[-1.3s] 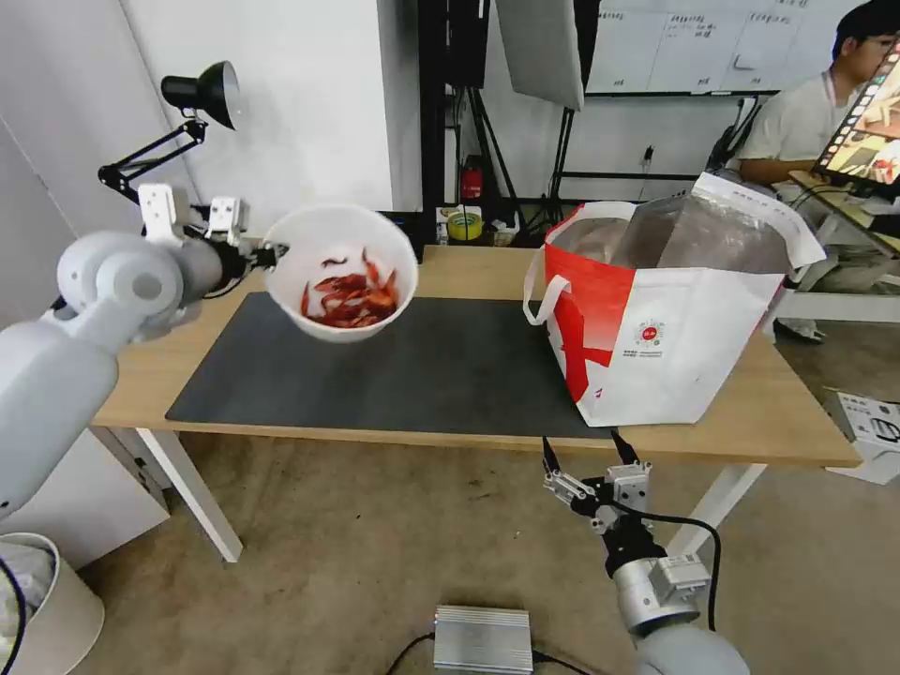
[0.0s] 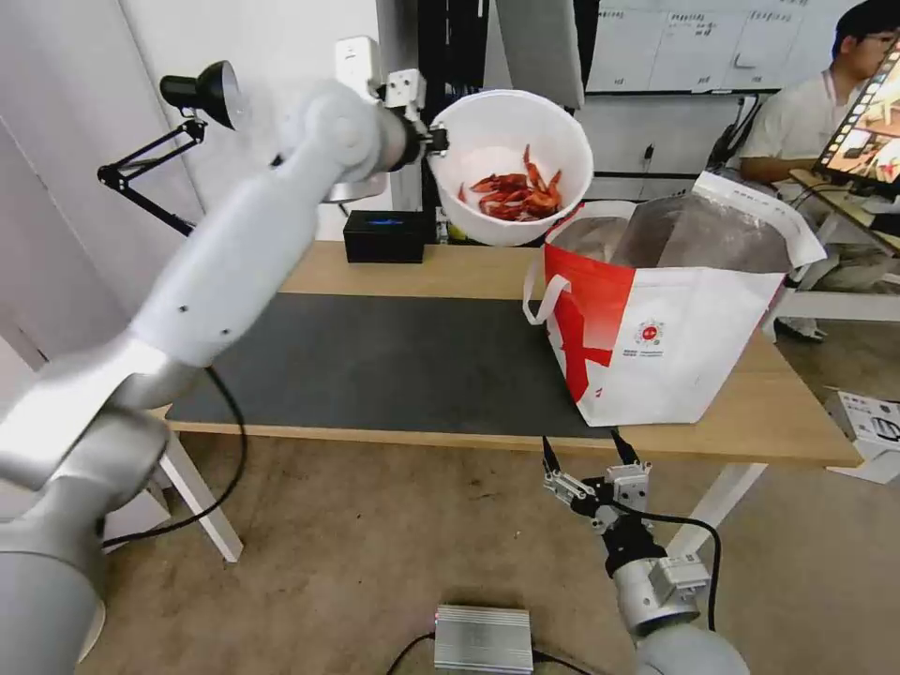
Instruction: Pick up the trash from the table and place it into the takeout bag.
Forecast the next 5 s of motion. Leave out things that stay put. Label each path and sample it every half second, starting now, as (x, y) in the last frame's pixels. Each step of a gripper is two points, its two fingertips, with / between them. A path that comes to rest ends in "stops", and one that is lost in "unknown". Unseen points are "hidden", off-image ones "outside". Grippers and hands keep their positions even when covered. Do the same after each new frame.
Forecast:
white bowl with crayfish shells: (510, 167) (565, 166) (618, 183) (647, 207) (652, 235) hidden hidden hidden hidden hidden hidden
robot's left gripper: (444, 141)/(444, 141) (502, 136)/(502, 136) (552, 155)/(552, 155) (585, 178)/(585, 178) (596, 198)/(596, 198) (577, 213)/(603, 218) (541, 195)/(602, 204) (437, 213)/(496, 218) (312, 278)/(371, 283) (254, 345)/(316, 349) (240, 406)/(303, 409)

